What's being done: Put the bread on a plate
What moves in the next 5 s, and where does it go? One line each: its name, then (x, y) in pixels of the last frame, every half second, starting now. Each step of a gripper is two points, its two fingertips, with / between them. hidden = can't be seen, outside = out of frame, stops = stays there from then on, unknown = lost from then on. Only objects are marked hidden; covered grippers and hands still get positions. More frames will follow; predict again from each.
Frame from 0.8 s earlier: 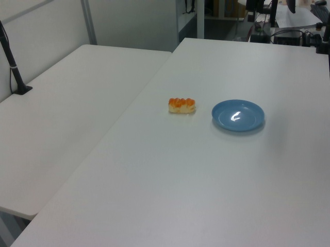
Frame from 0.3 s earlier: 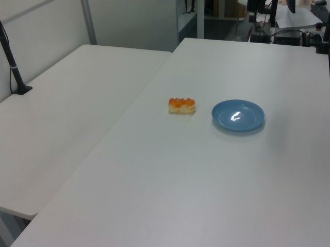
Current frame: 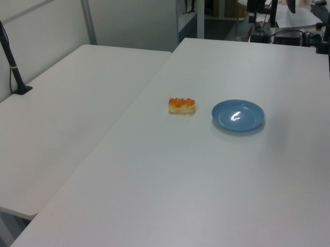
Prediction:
orange-topped bread roll: (182, 105) (182, 105) (182, 105) (182, 105) (182, 105) (182, 105) (182, 105) (182, 105) (182, 105) (182, 104) (192, 86)
gripper: (261, 13)/(252, 22) (252, 21)/(247, 31) (251, 22)/(246, 32) (249, 22)/(242, 31) (215, 56)/(207, 67) (196, 76)/(188, 87) (186, 87)/(178, 99) (187, 91)/(180, 104) (189, 95)/(182, 108) (187, 103)/(184, 110) (187, 90)/(184, 96)

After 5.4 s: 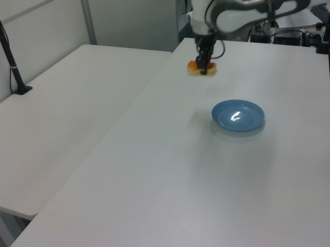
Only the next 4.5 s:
orange-topped bread roll: (202, 68) (230, 78) (237, 94) (239, 107) (241, 116) stops
gripper: (209, 67)/(205, 73) (241, 74)/(238, 81) (243, 97)/(240, 103) (242, 98)/(239, 105) (243, 94)/(237, 108) (243, 61)/(233, 74) (251, 15)/(241, 23) (254, 8)/(244, 14) (255, 9)/(248, 16) (257, 9)/(250, 17)

